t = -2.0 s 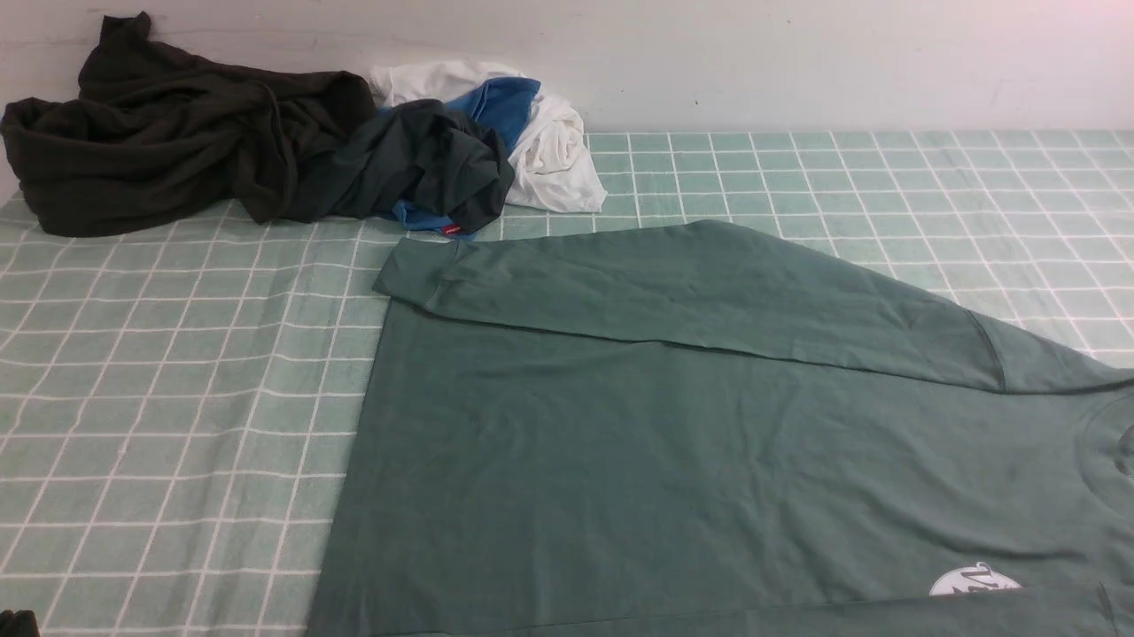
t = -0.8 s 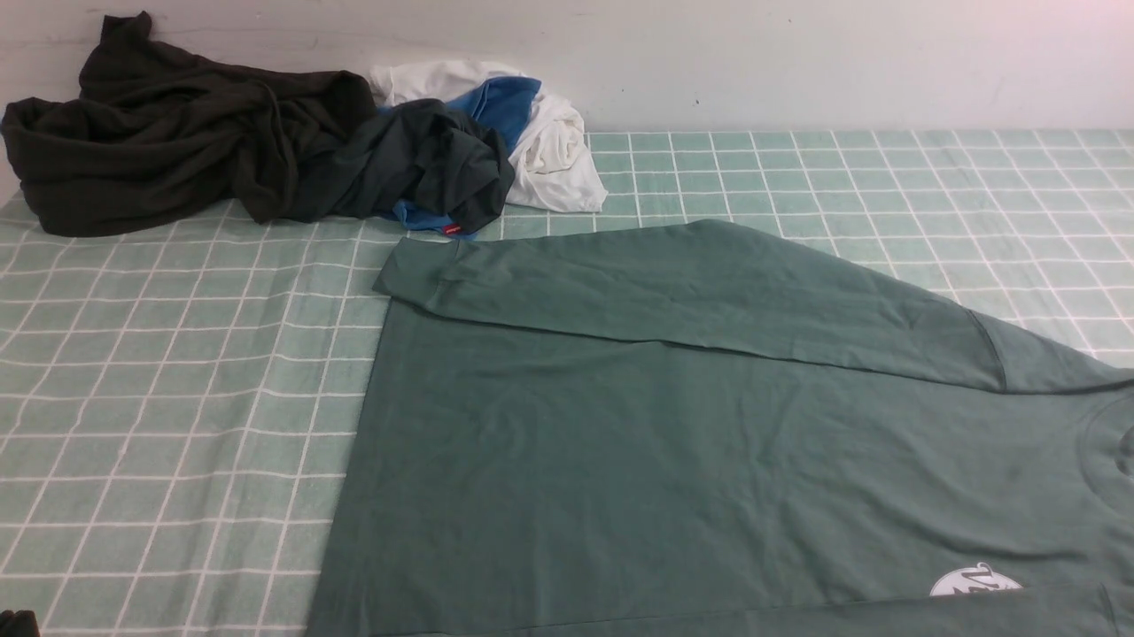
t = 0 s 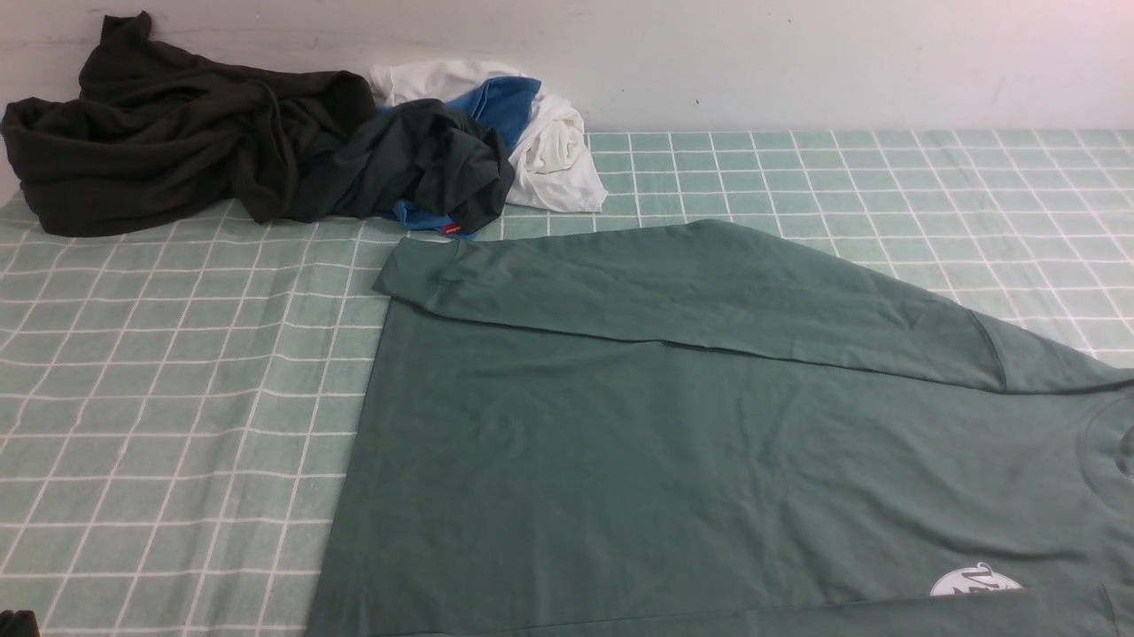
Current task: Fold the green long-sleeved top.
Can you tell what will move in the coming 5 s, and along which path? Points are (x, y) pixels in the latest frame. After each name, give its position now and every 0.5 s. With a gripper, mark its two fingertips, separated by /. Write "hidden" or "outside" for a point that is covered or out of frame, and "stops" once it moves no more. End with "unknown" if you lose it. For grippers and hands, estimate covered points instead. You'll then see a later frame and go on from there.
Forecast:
robot's left gripper: (26, 634)/(27, 634) (60, 634)/(60, 634) (114, 621)/(114, 620) (69, 560)/(69, 560) (142, 472)/(143, 472) (281, 617)/(287, 625) outside (403, 625)/(403, 626) (448, 383)/(449, 384) (438, 339)/(466, 364) (358, 271)/(403, 281)
robot's right gripper: outside outside outside outside outside (989, 625)/(989, 625) (981, 626)/(981, 626) (977, 612)/(977, 612) (1071, 543)/(1071, 543) (1092, 509)/(1092, 509) (1036, 484)/(1036, 484)

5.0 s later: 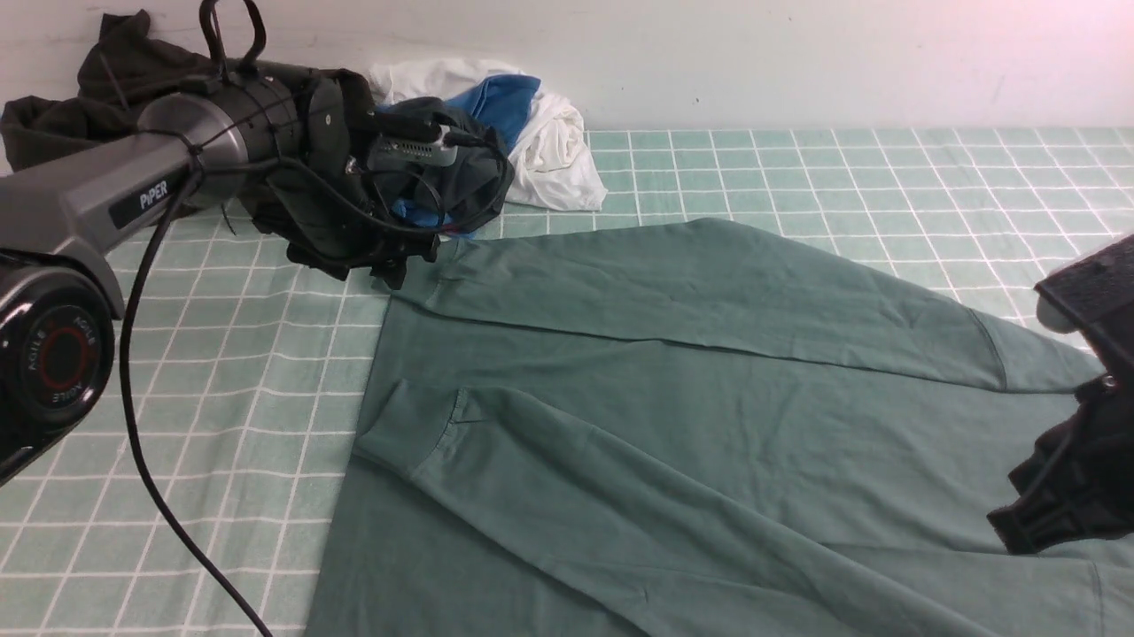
green long-sleeved top: (723, 457) (723, 457) (723, 457) (723, 457) (721, 453) (719, 453) (718, 467) (718, 467) (718, 467) (716, 468) (704, 473)
robot's left gripper: (358, 271)/(403, 281) (388, 276)/(399, 278) (388, 278)/(391, 279) (373, 281)/(415, 283) (398, 275)/(398, 275) (412, 195)/(412, 195) (364, 538)/(368, 539) outside outside outside outside
robot's right gripper: (1036, 484)/(1036, 484) (1014, 500)/(1014, 500) (1009, 500)/(1009, 500) (1007, 497)/(1007, 497) (1006, 497)/(1006, 497) (1007, 498)/(1007, 498) (1037, 488)/(1037, 488) (1033, 632)/(1039, 625) outside/(1040, 629) outside/(1040, 626) outside

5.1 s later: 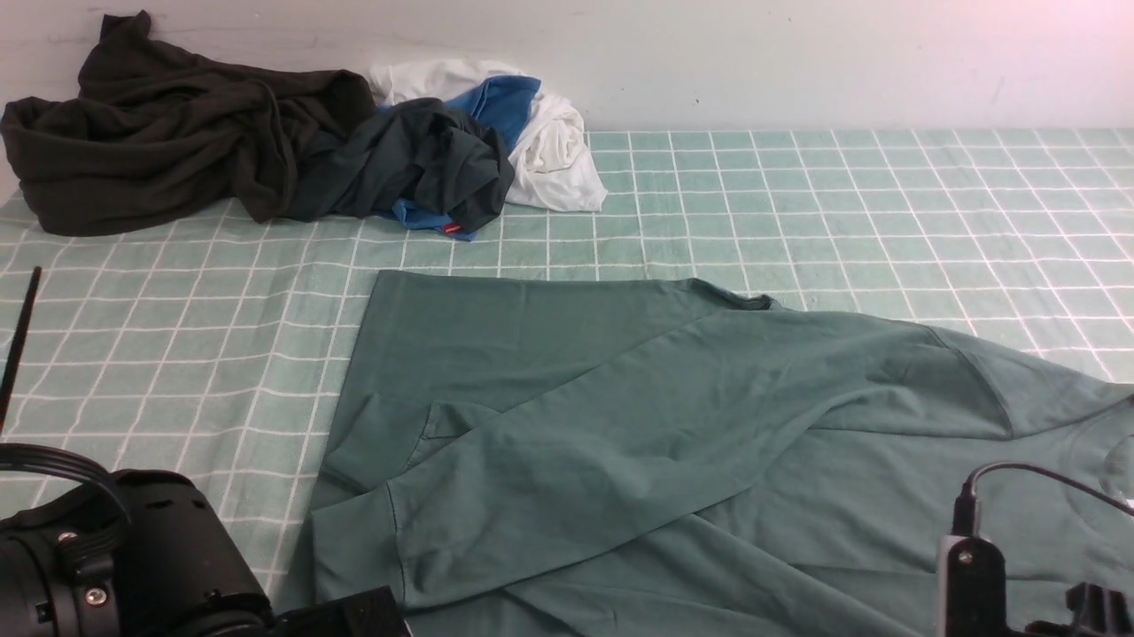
green long-sleeved top: (702, 474) (694, 459) (685, 445) (684, 421) (686, 392) (687, 380) (687, 380) (687, 380) (687, 380) (661, 367) (614, 350)
robot's left gripper: outside outside outside (316, 275)/(318, 277) (365, 250)/(380, 262) (340, 218)/(379, 240) (374, 242)/(374, 242) (386, 454)/(386, 454) (385, 452)/(385, 452) (330, 358)/(330, 358) (124, 249)/(125, 249)
robot's right gripper: outside outside outside (914, 300)/(916, 296) (854, 281)/(872, 265) (726, 330)/(761, 313) (857, 230)/(903, 222) outside (1104, 434)/outside outside (644, 151)/(649, 149)

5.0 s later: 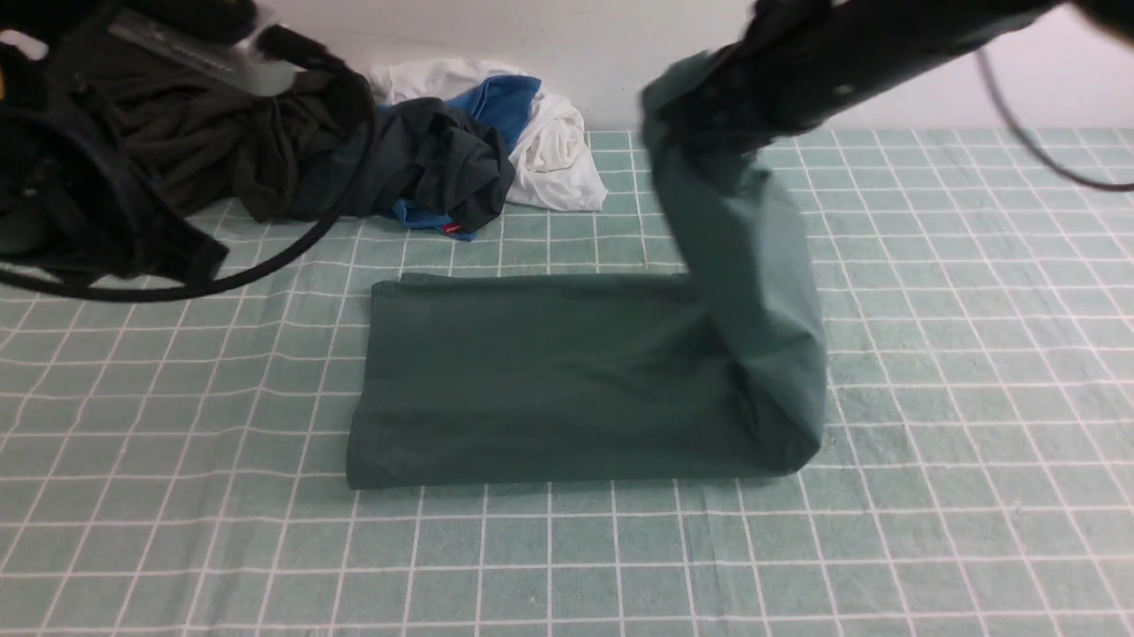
green long-sleeved top: (620, 347) (560, 376) stops
robot's left gripper: (148, 244)/(148, 244) outside outside outside outside outside outside outside outside outside outside
robot's right gripper: (689, 134)/(693, 132) (382, 299)/(410, 289) (445, 410)/(492, 380) (456, 324)/(506, 280) (748, 310)/(754, 303) (943, 392)/(943, 392) (1035, 441)/(1035, 441) outside outside stops

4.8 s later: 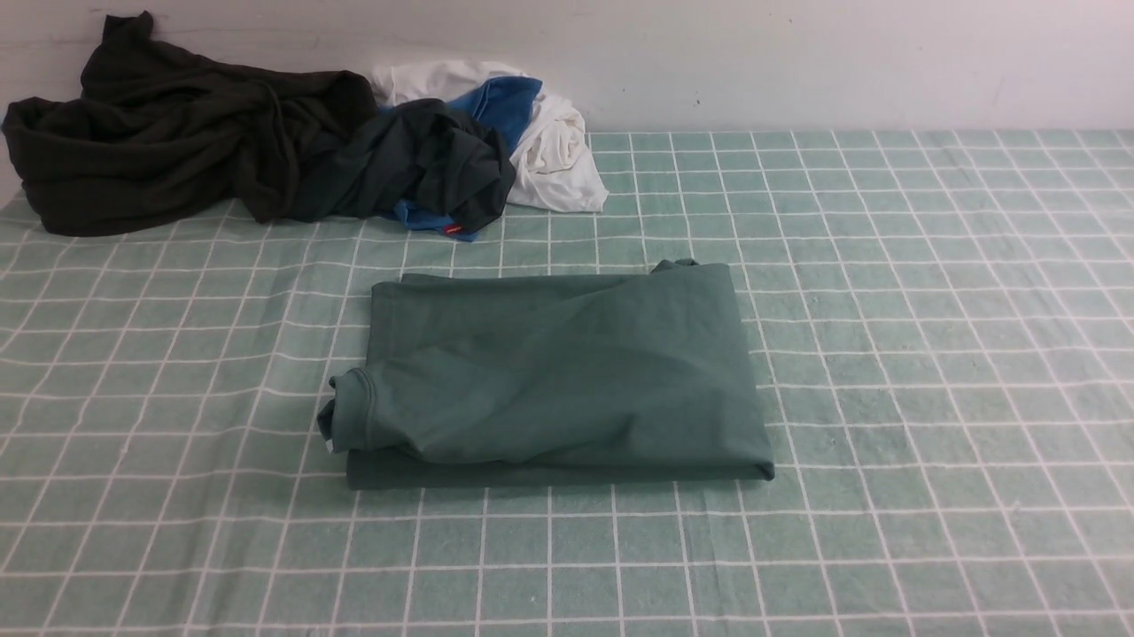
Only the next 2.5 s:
robot's left gripper: outside outside (19, 635)/(19, 635) stops

